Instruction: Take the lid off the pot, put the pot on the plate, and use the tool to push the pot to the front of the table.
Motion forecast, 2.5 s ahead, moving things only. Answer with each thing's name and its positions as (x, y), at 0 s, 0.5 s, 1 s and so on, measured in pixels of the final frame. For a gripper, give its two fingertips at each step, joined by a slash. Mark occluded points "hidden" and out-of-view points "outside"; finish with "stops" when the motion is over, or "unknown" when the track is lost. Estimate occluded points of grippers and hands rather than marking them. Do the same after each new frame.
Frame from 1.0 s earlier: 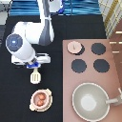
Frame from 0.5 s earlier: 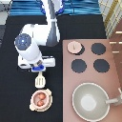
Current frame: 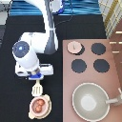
cream slotted spatula: (38, 86) (37, 94) (39, 91) (37, 85) (36, 80) (41, 76)
pink pot with food: (39, 106) (39, 115) stops
cream plate: (41, 108) (41, 114) stops
gripper: (37, 76)/(40, 76) (36, 84)/(39, 84) (38, 81)/(41, 80) (36, 74)/(39, 74) (35, 69)/(38, 69) (40, 68)/(43, 67)

